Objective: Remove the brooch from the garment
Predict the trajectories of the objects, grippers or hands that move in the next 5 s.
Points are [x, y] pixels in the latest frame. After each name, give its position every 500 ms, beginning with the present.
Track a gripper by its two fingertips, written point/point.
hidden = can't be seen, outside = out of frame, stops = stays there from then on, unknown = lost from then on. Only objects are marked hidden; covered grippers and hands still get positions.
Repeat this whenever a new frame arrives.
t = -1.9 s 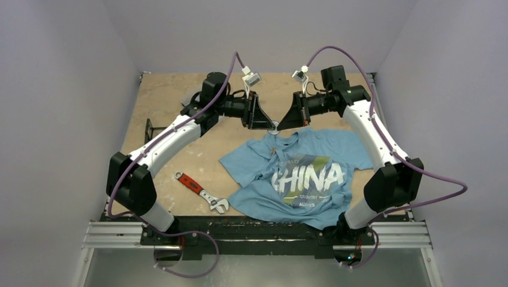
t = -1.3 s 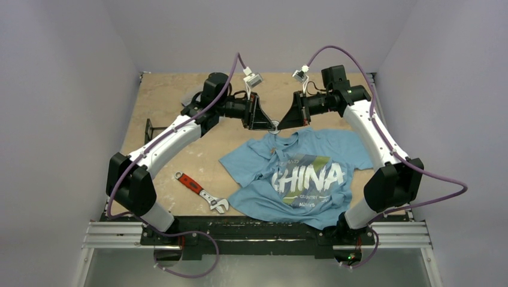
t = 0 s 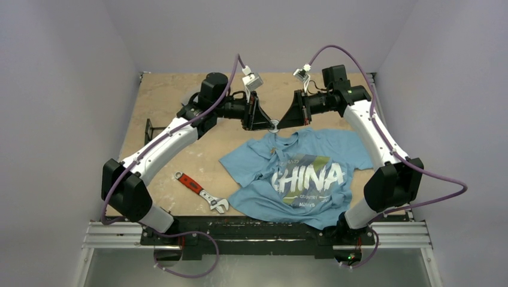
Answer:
robot's left gripper: [273, 123]/[274, 125] [272, 121]/[273, 124] [270, 116]/[272, 123] [274, 116]/[276, 123] [272, 117]/[276, 124] [272, 120]/[275, 126] [273, 120]/[275, 125] [273, 119]/[275, 123] [273, 117]/[274, 121] [270, 112]/[272, 121] [256, 103]/[259, 110]

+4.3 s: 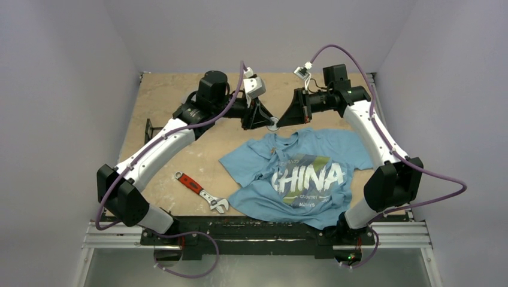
round blue brooch: [273, 124] [269, 127] [265, 131] [267, 138] [267, 145] [267, 145] [267, 145] [259, 141] [236, 129] [223, 123] hidden
robot's left gripper: [272, 116]/[273, 121] [261, 98]/[263, 105] [249, 104]/[251, 120] [257, 123]/[253, 145] [262, 128]/[260, 149] [268, 135]/[265, 152] [271, 137]/[268, 153] [270, 141]/[268, 153] [258, 131]/[257, 141] [199, 114]/[201, 123] [171, 121]/[172, 130]
robot's right gripper: [277, 124]/[277, 124] [277, 123]/[277, 123] [271, 128]/[271, 128] [272, 137]/[272, 136] [272, 143]/[272, 143] [271, 144]/[271, 144] [270, 144]/[270, 144] [270, 144]/[270, 144] [272, 150]/[270, 130] [270, 137]/[275, 109] [273, 135]/[282, 109]

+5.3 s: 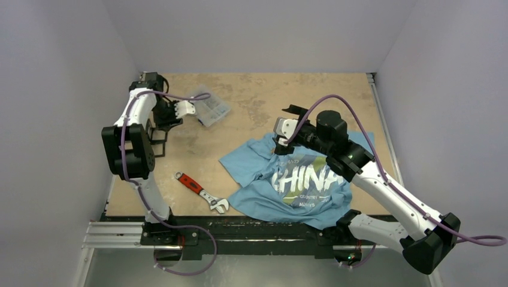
robot's left gripper: [167, 122]/[168, 131] [163, 126]/[163, 134] [160, 125]/[160, 133] [161, 127]/[160, 135] [161, 129]/[161, 138] [162, 128]/[161, 139] [181, 105]/[181, 120] [243, 120]/[247, 126] [265, 140]/[268, 142] [268, 146]/[271, 147] [270, 150]/[273, 150]
robot's right gripper: [273, 137]/[282, 110] [275, 139]/[283, 112] [276, 141]/[283, 114] [277, 142]/[283, 116] [277, 143]/[283, 116] [277, 143]/[283, 117] [276, 143]/[284, 117] [288, 132]/[300, 119] [288, 154]/[295, 150] [290, 158]/[294, 157] [290, 160]/[295, 158]

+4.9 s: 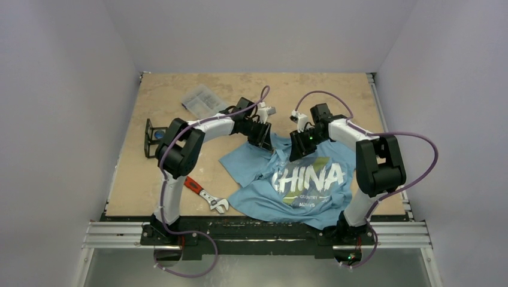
small gold brooch: [273, 151] [273, 151] [273, 147] [270, 142] [272, 141] [275, 143] [275, 143] [274, 143] [274, 143] [277, 142] [279, 142]
robot's left gripper: [270, 150]/[273, 151] [273, 147]/[275, 148] [275, 148]/[275, 148] [270, 137]/[270, 137] [272, 138]/[272, 138] [275, 141]/[275, 141] [275, 140]/[275, 141] [273, 140]/[273, 146] [270, 136]/[272, 147] [277, 136]/[281, 154] [273, 137]/[277, 148]
robot's right gripper: [290, 160]/[295, 158] [291, 161]/[295, 159] [290, 159]/[295, 157] [286, 145]/[293, 139] [281, 141]/[285, 133] [278, 145]/[279, 140] [278, 144]/[278, 144] [279, 145]/[279, 145] [279, 144]/[279, 144] [282, 143]/[282, 143] [284, 143]/[284, 143]

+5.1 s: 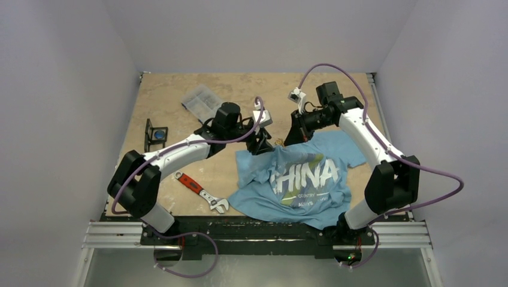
robot's left gripper: [271, 138]/[274, 149] [279, 137]/[279, 143] [280, 141]/[281, 144] [282, 143]/[282, 143] [283, 144]/[283, 145] [282, 139]/[283, 148] [284, 138]/[287, 154] [281, 138]/[284, 149] [278, 140]/[279, 154] [284, 140]/[286, 150] [286, 140]/[287, 148]

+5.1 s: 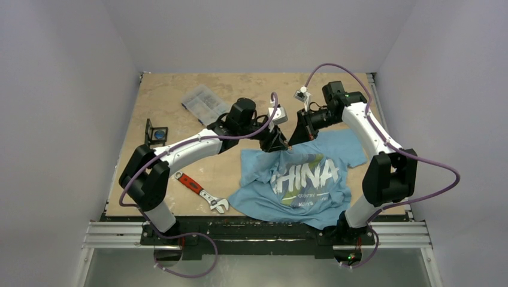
small gold brooch: [287, 147] [287, 146] [287, 146] [285, 143] [280, 140] [271, 137] [264, 133] [260, 126] [258, 118] [251, 116] [246, 118]
blue printed T-shirt: [299, 178] [299, 178] [299, 178] [299, 178] [299, 178] [298, 178] [296, 177] [293, 176] [291, 174] [288, 173] [286, 173]
robot's left gripper: [286, 140]/[288, 147] [286, 140]/[288, 146] [286, 140]/[289, 145] [276, 126]/[282, 137] [262, 130]/[269, 140] [251, 125]/[260, 131] [245, 124]/[255, 130] [242, 126]/[252, 132] [240, 125]/[250, 133] [235, 122]/[247, 129] [231, 119]/[242, 126]
robot's right gripper: [288, 143]/[288, 143] [289, 143]/[289, 143] [289, 143]/[289, 142] [289, 140]/[289, 140] [282, 141]/[283, 141] [275, 138]/[275, 137] [268, 133]/[268, 133] [262, 121]/[262, 121] [260, 117]/[261, 117] [255, 115]/[255, 115] [249, 118]/[249, 117]

